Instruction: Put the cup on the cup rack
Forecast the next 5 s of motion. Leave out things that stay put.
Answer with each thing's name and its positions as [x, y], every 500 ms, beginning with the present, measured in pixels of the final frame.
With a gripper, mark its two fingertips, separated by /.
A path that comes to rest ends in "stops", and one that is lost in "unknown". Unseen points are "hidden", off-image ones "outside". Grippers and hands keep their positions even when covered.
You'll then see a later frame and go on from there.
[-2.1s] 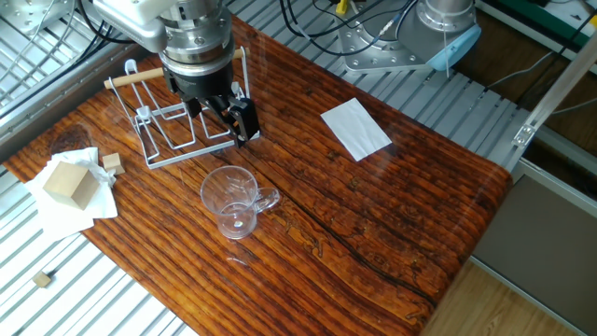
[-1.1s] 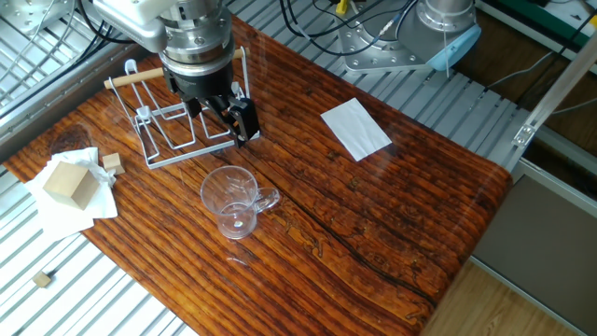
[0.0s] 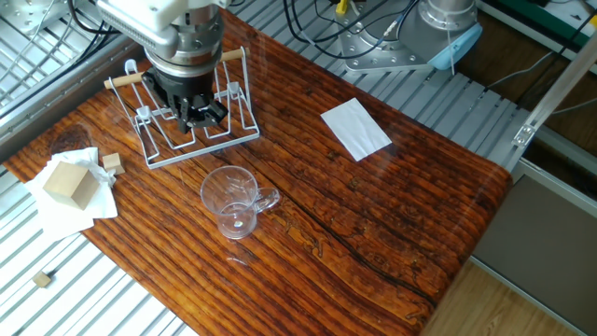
gripper: [186, 127]/[185, 126] [184, 127]/[183, 126] [183, 127]/[182, 126] [183, 127]/[182, 126] [183, 127]/[183, 126] [183, 126]/[183, 125] [188, 127]/[187, 127] [202, 130]/[201, 129] [219, 135]/[218, 134] [237, 149]/[237, 149] [247, 158]/[246, 158]

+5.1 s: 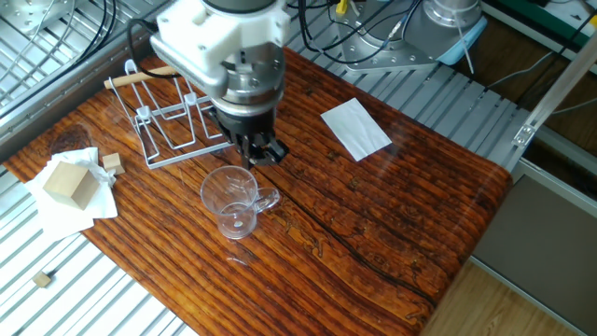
gripper: [249, 160]/[248, 159] [260, 168]/[259, 167] [262, 173]/[261, 173] [255, 173]/[254, 173] [256, 172]/[255, 171] [260, 175]/[259, 174] [264, 170]/[263, 169] [282, 164]/[282, 164] [286, 164]/[285, 164] [293, 171]/[292, 170] [299, 186]/[299, 185]

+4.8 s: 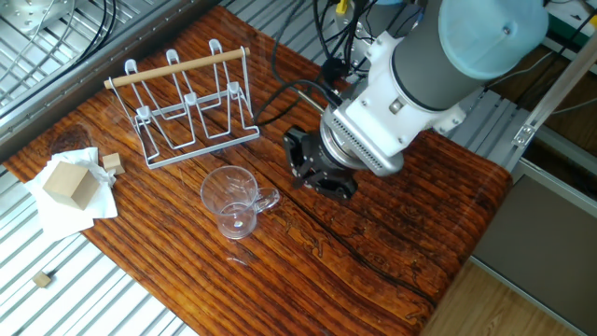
gripper: [297, 178]/[297, 177] [300, 190]/[299, 189] [301, 196]/[300, 195] [299, 195]/[299, 194] [302, 201]/[302, 201] [313, 210]/[313, 210] [323, 209]/[322, 208] [332, 208]/[332, 207] [313, 208]/[312, 207] [301, 205]/[301, 205] [305, 209]/[304, 208]

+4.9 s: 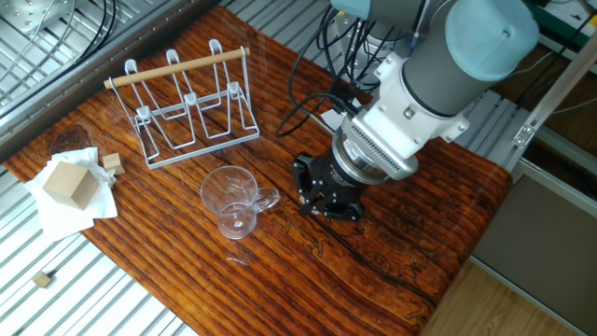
gripper: [305, 208]/[304, 208] [308, 210]/[307, 210] [310, 213]/[309, 212] [325, 223]/[324, 222] [325, 219]/[325, 219] [313, 211]/[312, 210] [298, 214]/[297, 213] [285, 217]/[284, 217] [282, 216]/[281, 216] [286, 214]/[285, 215] [290, 212]/[289, 212]

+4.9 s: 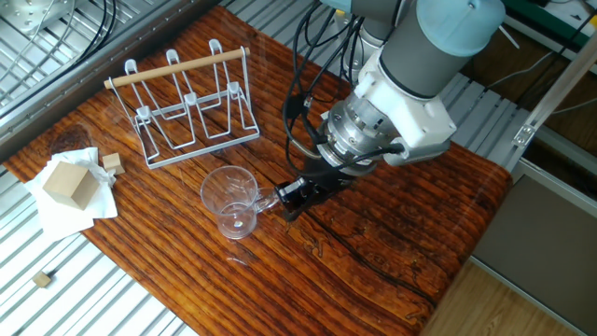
gripper: [290, 213]/[289, 213] [288, 209]/[287, 210] [290, 206]/[289, 206] [298, 200]/[297, 201] [298, 195]/[297, 196] [301, 196]/[300, 197] [304, 198]/[304, 198] [306, 196]/[306, 197] [310, 191]/[305, 203] [311, 188]/[304, 208] [311, 189]/[304, 210]

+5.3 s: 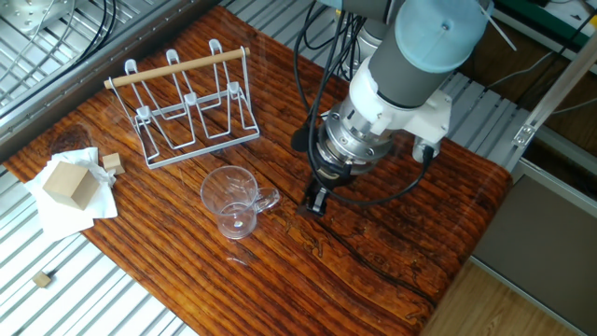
gripper: [310, 190]/[303, 210] [305, 189]/[299, 208] [304, 189]/[298, 209] [301, 189]/[295, 208] [297, 181]/[290, 201] [293, 176]/[286, 196] [284, 178]/[278, 198] [277, 183]/[272, 202] stops

